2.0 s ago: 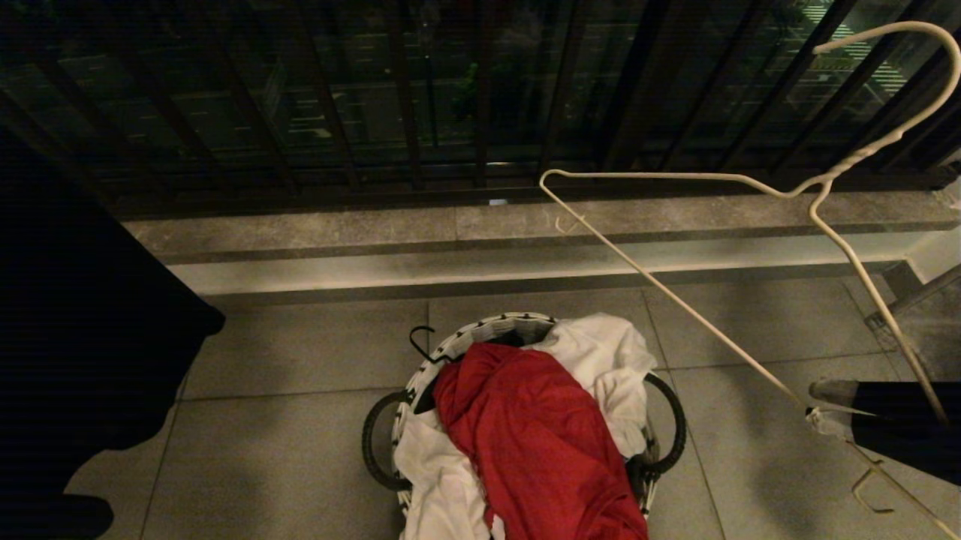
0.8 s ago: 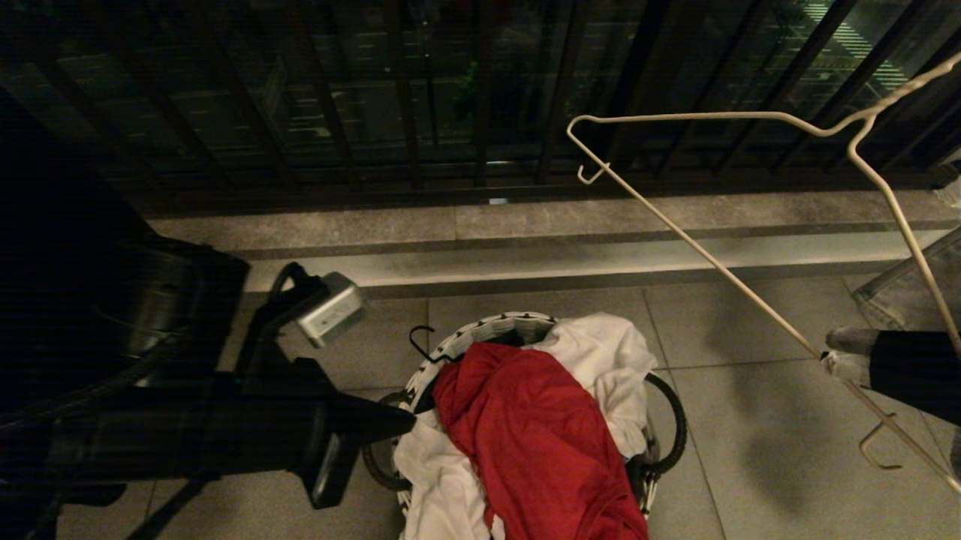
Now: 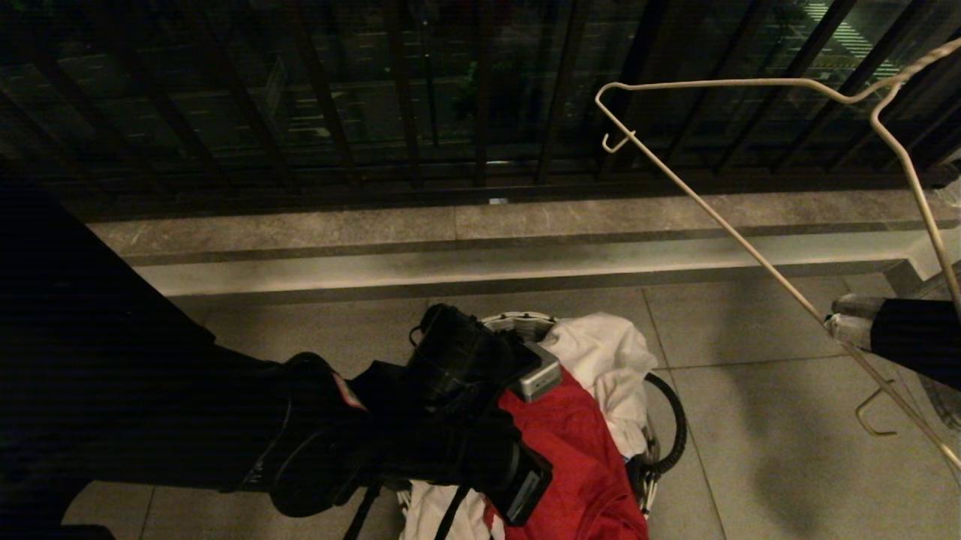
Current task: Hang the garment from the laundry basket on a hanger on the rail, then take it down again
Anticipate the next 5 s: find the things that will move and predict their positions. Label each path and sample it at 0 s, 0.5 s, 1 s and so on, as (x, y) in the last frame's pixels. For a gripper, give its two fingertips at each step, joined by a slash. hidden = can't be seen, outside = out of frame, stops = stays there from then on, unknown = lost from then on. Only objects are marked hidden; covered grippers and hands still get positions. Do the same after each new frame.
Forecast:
robot's left gripper: (567, 479)/(569, 482) (597, 501)/(617, 525) (592, 477)/(640, 534) (593, 461)/(646, 530) (585, 445)/(635, 518) (562, 438)/(608, 512) (559, 405)/(605, 474) (567, 420)/(610, 491) (577, 437)/(619, 512) (582, 430)/(621, 503) (568, 417)/(606, 486)

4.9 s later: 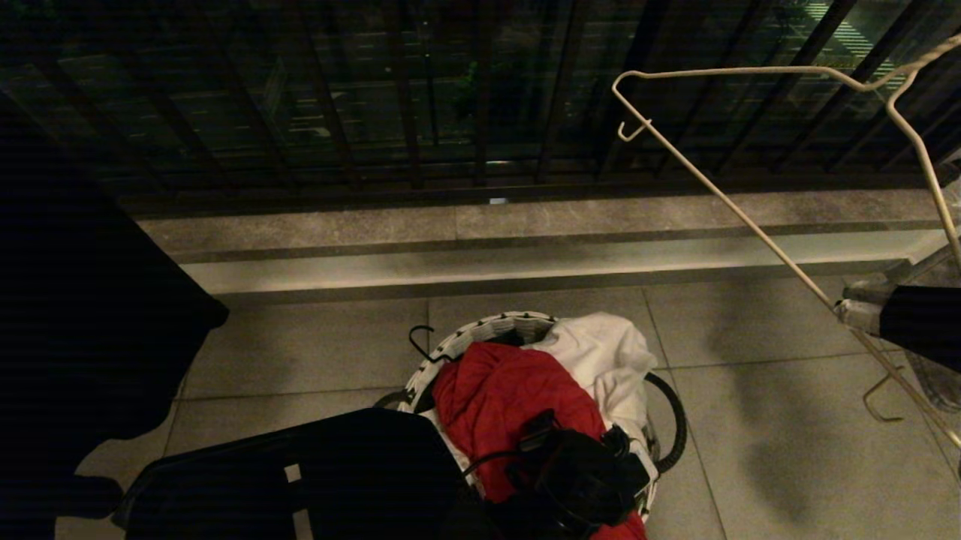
red T-shirt: (538, 449) (538, 449) (538, 449) (538, 449) (538, 449) (538, 449) (538, 448) (542, 445) (539, 447) (527, 447) (514, 445)
cream wire hanger: (857, 177) (860, 176) (860, 175) (862, 174) (866, 172) (868, 171) (871, 169) (882, 162) (878, 167) (859, 173) (847, 168)
robot's left gripper: (571, 422)/(609, 491) (563, 401)/(601, 467) (563, 400)/(603, 466) (573, 419)/(610, 489) (571, 423)/(607, 492) (579, 434)/(602, 477) (593, 445)/(594, 448) (589, 420)/(591, 423) (529, 379)/(532, 382) (466, 365)/(469, 367) (418, 402)/(421, 403)
robot's right gripper: (856, 315)/(863, 303) (857, 315)/(863, 302) (859, 314)/(866, 301) (861, 313)/(867, 300) (864, 309)/(870, 297) (864, 309)/(870, 297) (865, 309)/(872, 297) (880, 306)/(887, 293) (882, 309)/(888, 295) (862, 316)/(867, 303) (852, 303)/(855, 291)

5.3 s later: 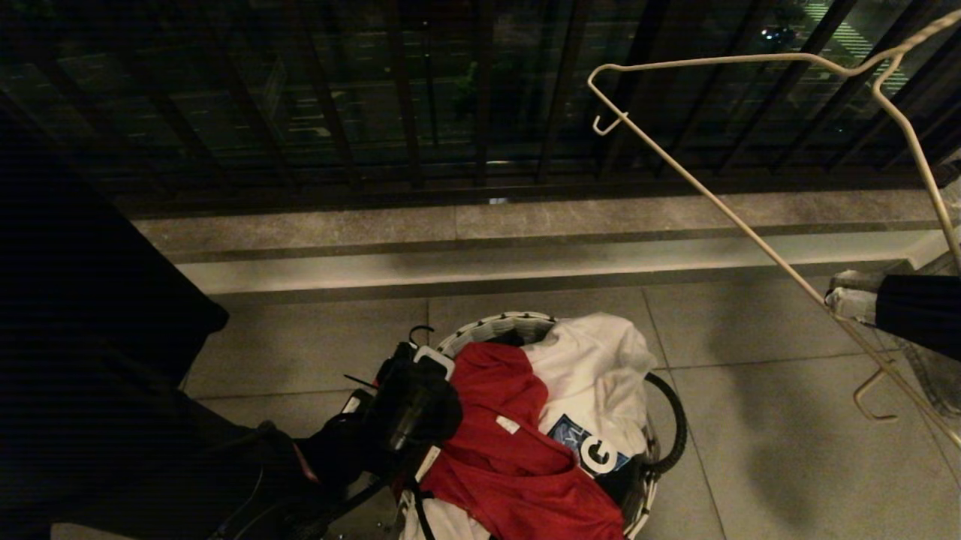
robot's left gripper: (415, 417)/(418, 419) (413, 415)/(450, 440) (411, 408)/(467, 445) (417, 399)/(480, 436) (436, 400)/(503, 436) (426, 387)/(493, 422) (414, 377)/(482, 411) (404, 373)/(474, 409) (397, 377)/(467, 416) (391, 373)/(463, 413) (388, 378)/(457, 414)

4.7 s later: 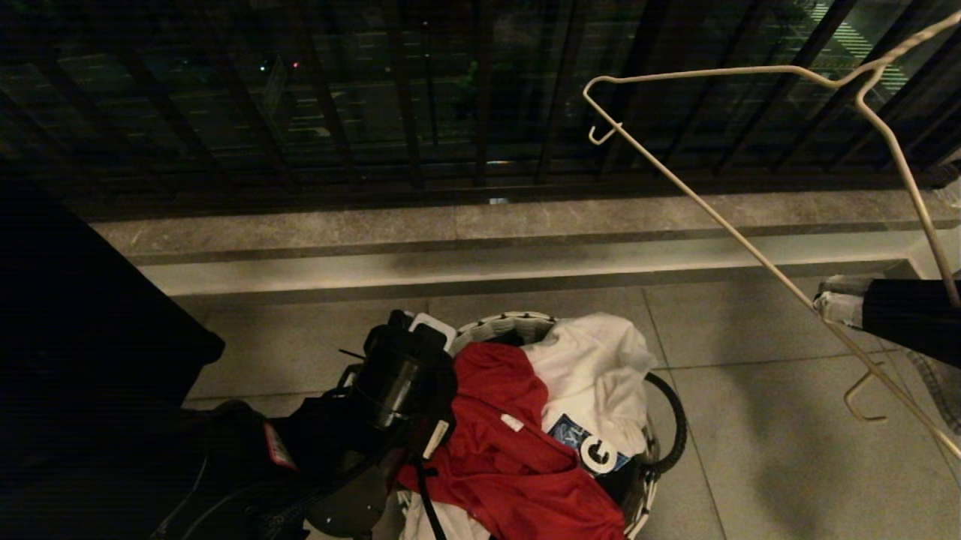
red T-shirt: (503, 445) (503, 445) (503, 445) (503, 445) (503, 445) (503, 445) (501, 444) (491, 437) (478, 427) (466, 416) (464, 414)
cream wire hanger: (830, 177) (830, 177) (832, 177) (833, 176) (833, 175) (835, 174) (832, 176) (807, 195) (780, 224) (772, 250) (786, 251)
robot's left gripper: (391, 374)/(463, 413) (388, 380)/(456, 416) (400, 378)/(467, 411) (404, 381)/(471, 414) (411, 381)/(469, 408) (439, 396)/(443, 397) (442, 368)/(445, 369) (429, 340)/(432, 341) (397, 313)/(400, 314) (379, 295)/(383, 296) (377, 293)/(381, 294)
robot's right gripper: (835, 310)/(838, 298) (835, 309)/(839, 298) (835, 309)/(839, 297) (835, 309)/(839, 297) (836, 309)/(840, 297) (837, 307)/(841, 296) (841, 306)/(844, 294) (811, 327)/(814, 315) (808, 360)/(808, 346) (824, 415)/(820, 396) (846, 428)/(839, 406)

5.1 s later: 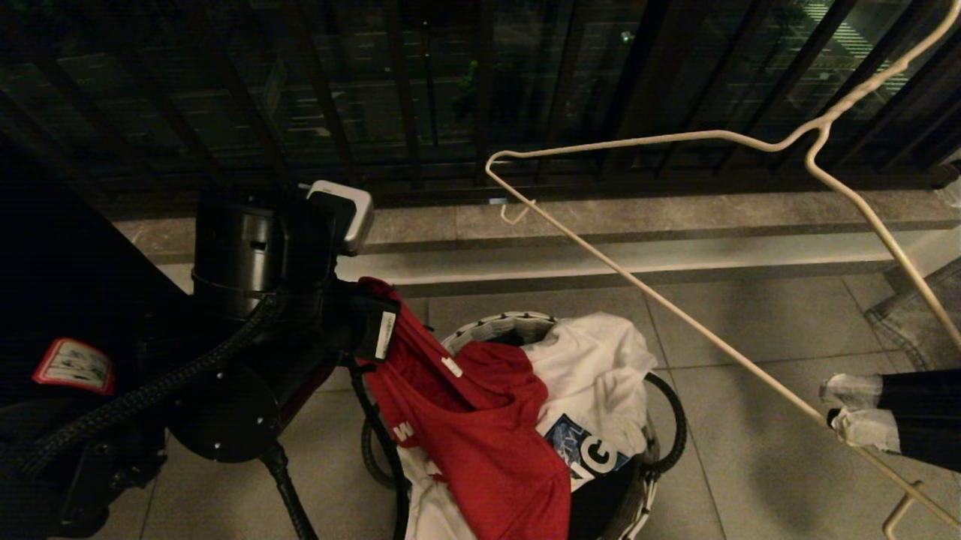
red T-shirt: (464, 414) (461, 405) (458, 397) (457, 393) (457, 389) (458, 389) (462, 395) (466, 388) (473, 387) (479, 379) (485, 356)
cream wire hanger: (788, 251) (789, 252) (762, 281) (733, 319) (703, 359) (670, 389) (677, 368) (676, 358) (689, 345) (715, 331) (744, 318)
robot's left gripper: (377, 293)/(381, 294) (381, 272)/(384, 273) (381, 246)/(385, 247) (382, 230)/(386, 231) (381, 228)/(384, 229) (393, 229)/(396, 230) (404, 257)/(407, 258) (424, 240)/(427, 242) (454, 244)/(458, 246) (479, 213)/(483, 214) (515, 172)/(520, 173)
robot's right gripper: (852, 428)/(845, 405) (856, 431)/(847, 408) (833, 460)/(825, 435) outside/(833, 515) outside outside outside/(764, 532) outside/(755, 524) outside/(759, 514) outside/(791, 512) outside/(811, 511)

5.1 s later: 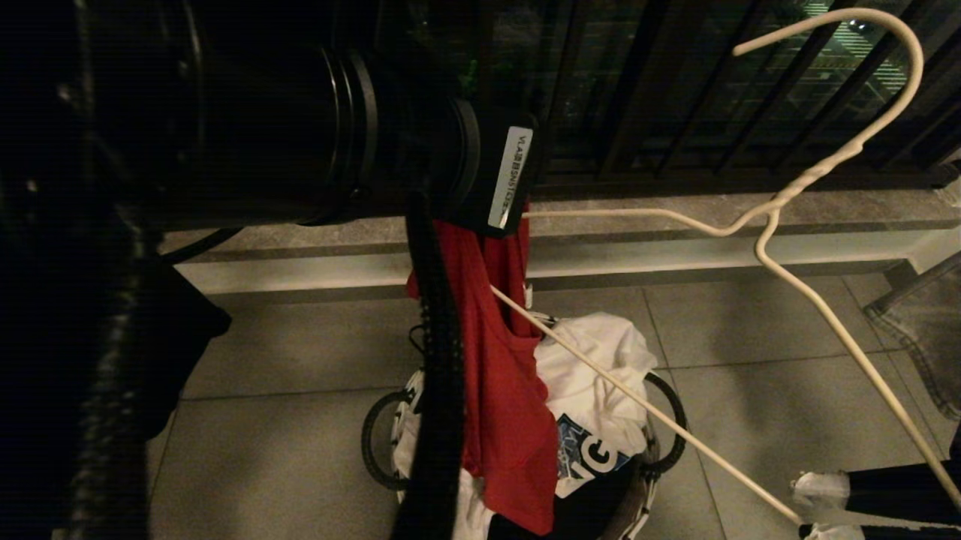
red T-shirt: (486, 353) (497, 327) (506, 306) (513, 299) (520, 314) (525, 309) (529, 299) (533, 290) (534, 290) (540, 310) (548, 314)
cream wire hanger: (748, 316) (734, 324) (736, 324) (736, 309) (731, 311) (739, 305) (749, 298) (759, 290) (798, 299) (817, 311) (841, 327)
robot's left gripper: (520, 170)/(525, 171) (583, 124)/(590, 125) (643, 111)/(652, 112) (672, 117)/(683, 118) (734, 156)/(748, 158) (714, 196)/(725, 200) (730, 181)/(741, 185) (765, 137)/(777, 141) (836, 90)/(852, 94) (955, 88)/outside outside
robot's right gripper: outside/(812, 511) outside/(799, 516) outside/(796, 518) (806, 528)/(798, 497) (802, 531)/(794, 499) (795, 538)/(788, 507) (792, 520)/(785, 489) (819, 518)/(809, 484) outside/(861, 534) outside outside

